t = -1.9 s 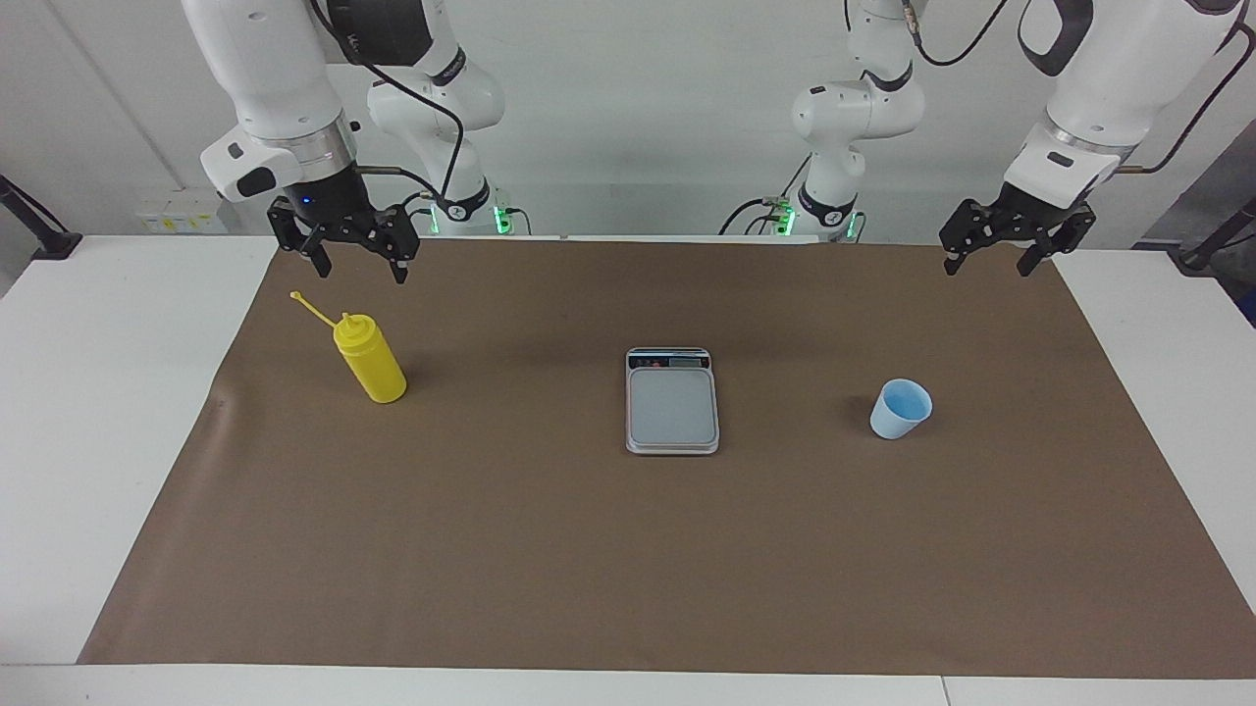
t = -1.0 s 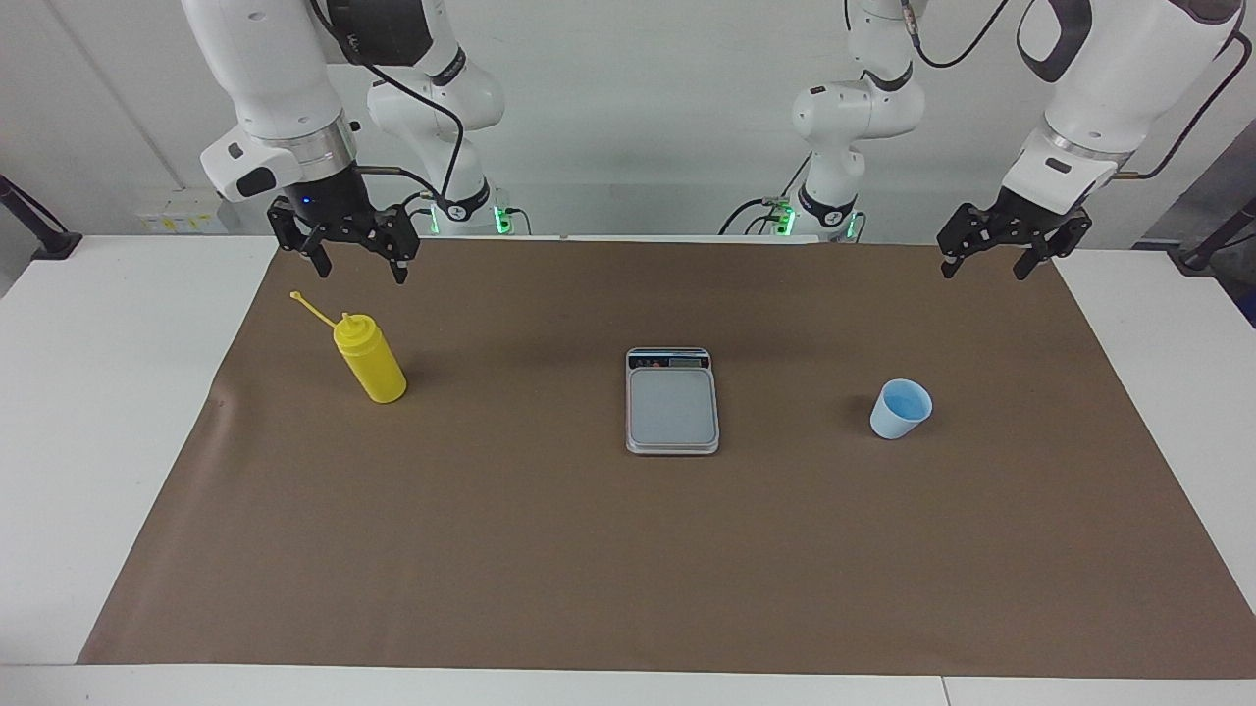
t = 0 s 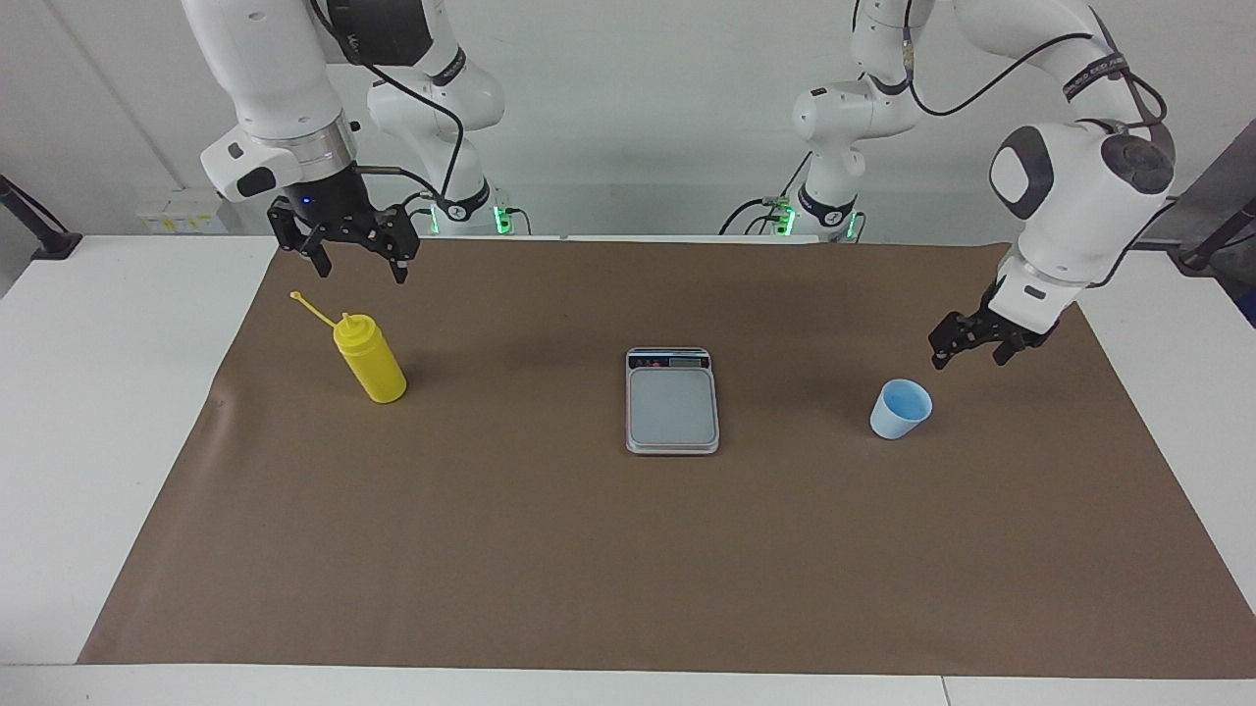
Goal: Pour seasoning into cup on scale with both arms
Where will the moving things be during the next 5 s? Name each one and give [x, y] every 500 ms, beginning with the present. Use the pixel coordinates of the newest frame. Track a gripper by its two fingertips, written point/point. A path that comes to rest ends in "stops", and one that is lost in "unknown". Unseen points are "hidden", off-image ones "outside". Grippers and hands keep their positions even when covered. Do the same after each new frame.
light blue cup: [901, 408] [901, 408] [901, 408] [899, 410] [905, 410] [878, 398] [712, 375] [685, 384] [675, 390] stops
robot's left gripper: [939, 372]/[994, 366] [909, 401]/[959, 394] [901, 408]/[950, 400] [901, 411]/[922, 408] [924, 412]/[925, 411] [861, 399]/[863, 398] [730, 379]/[732, 379] [694, 387]/[696, 387] [694, 398]/[696, 398] [693, 398]/[694, 398] [681, 400]/[709, 397]

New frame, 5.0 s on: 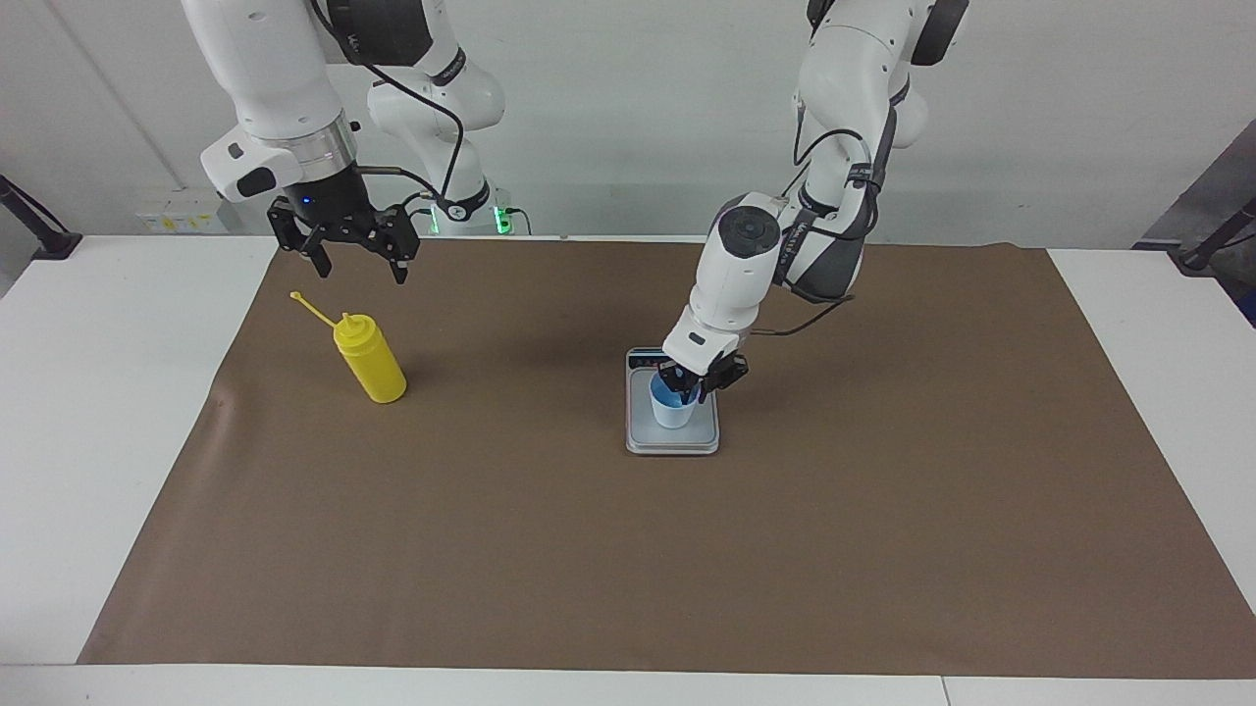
robot's left gripper: [681, 399]/[711, 397] [758, 372]/[814, 362] [864, 322]/[929, 321] [936, 294]/[1005, 297] [951, 290]/[1020, 292] [961, 260]/[1031, 262] [957, 266]/[1026, 268] stops
robot's right gripper: [329, 271]/[399, 277] [327, 270]/[397, 276] [279, 271]/[337, 289] [283, 296]/[304, 333] [285, 332]/[290, 375] [291, 356]/[292, 403] [323, 364]/[322, 411] [360, 354]/[356, 400] [369, 349]/[365, 394] stops

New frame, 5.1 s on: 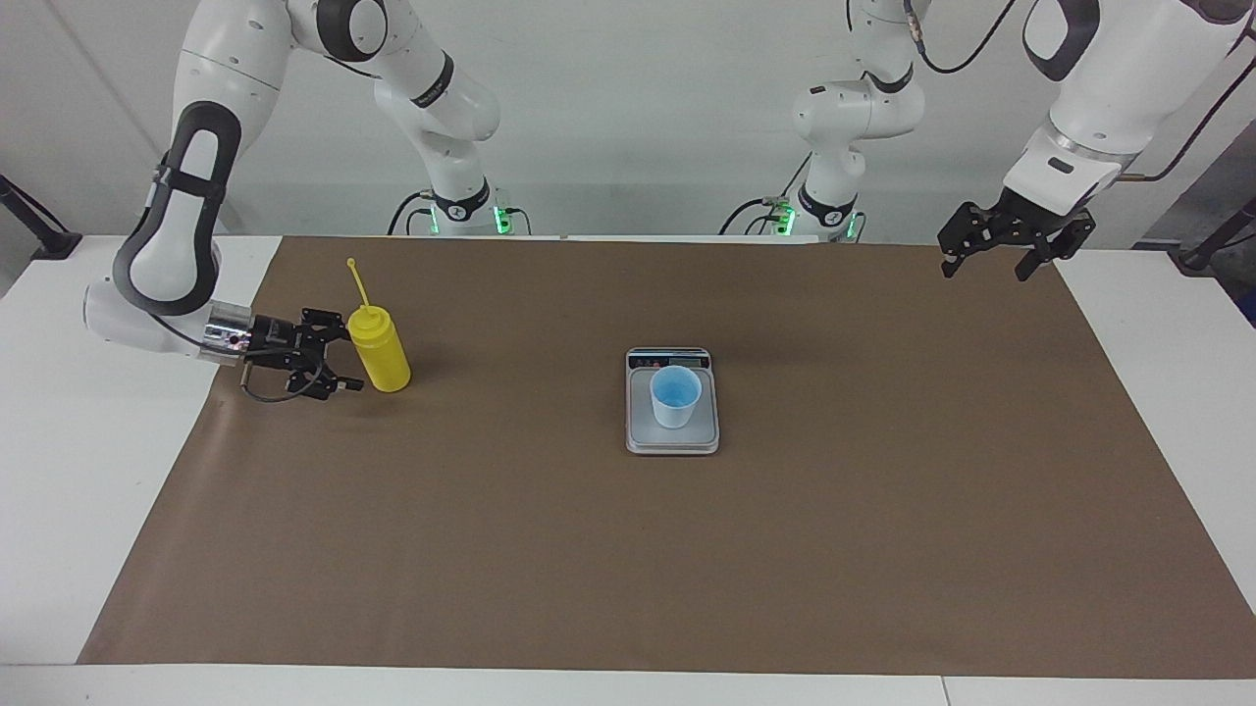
yellow squeeze bottle: [379, 347] [379, 343] [379, 343] [415, 344] [452, 345] [507, 361] [521, 376] [563, 407] [595, 422] stops
robot's right gripper: [367, 341]/[363, 384] [382, 330]/[382, 370] [392, 333]/[393, 360] [425, 327]/[429, 354] [471, 340]/[474, 368] [515, 355]/[517, 385] [538, 377]/[545, 406] [580, 407]/[596, 433] [583, 421]/[604, 445] [596, 410]/[621, 432] [587, 420]/[615, 442]

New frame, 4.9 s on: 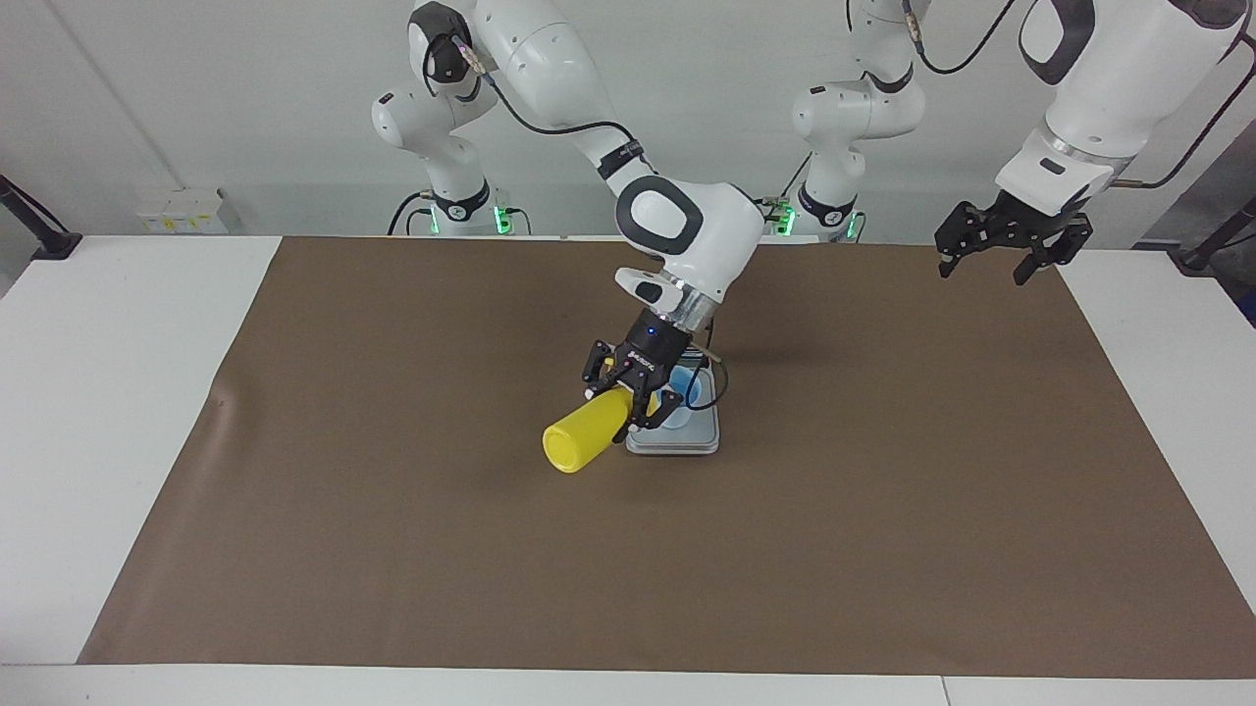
yellow squeeze bottle: [600, 422] [604, 424] [606, 426] [598, 416] [577, 394] [545, 361] [470, 334] [414, 336] [394, 345] [392, 355] [396, 372]
robot's right gripper: [587, 419]/[614, 442] [591, 422]/[620, 443] [594, 425]/[622, 445] [589, 425]/[617, 446] [571, 406]/[593, 428] [546, 356]/[556, 382] [481, 325]/[481, 355] [424, 329]/[416, 361] [405, 337]/[402, 365] [413, 344]/[409, 372] [411, 366]/[408, 392]

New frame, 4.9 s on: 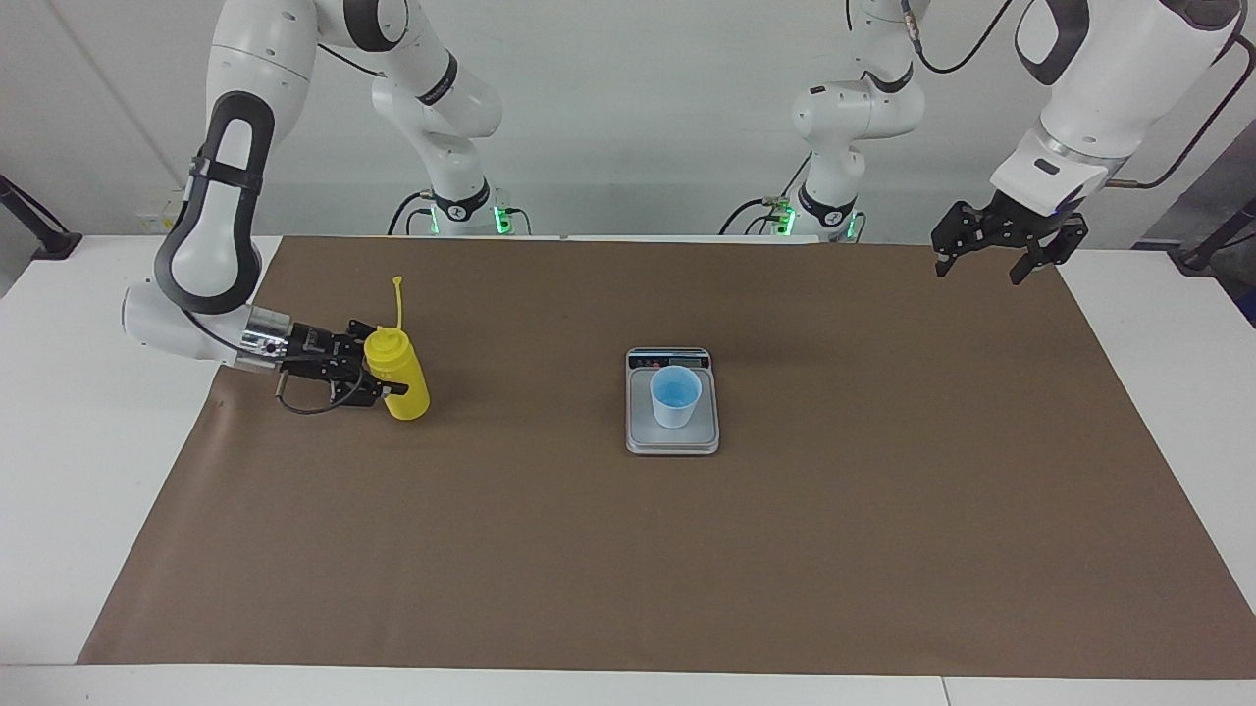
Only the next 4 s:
robot's right gripper: [411, 363]/[408, 390] [411, 371]/[407, 398] [383, 367]/[375, 409] [338, 359]/[356, 389] [309, 359]/[351, 374] [309, 342]/[370, 352] [293, 299]/[359, 307] [279, 250]/[349, 261] [292, 252]/[360, 262]

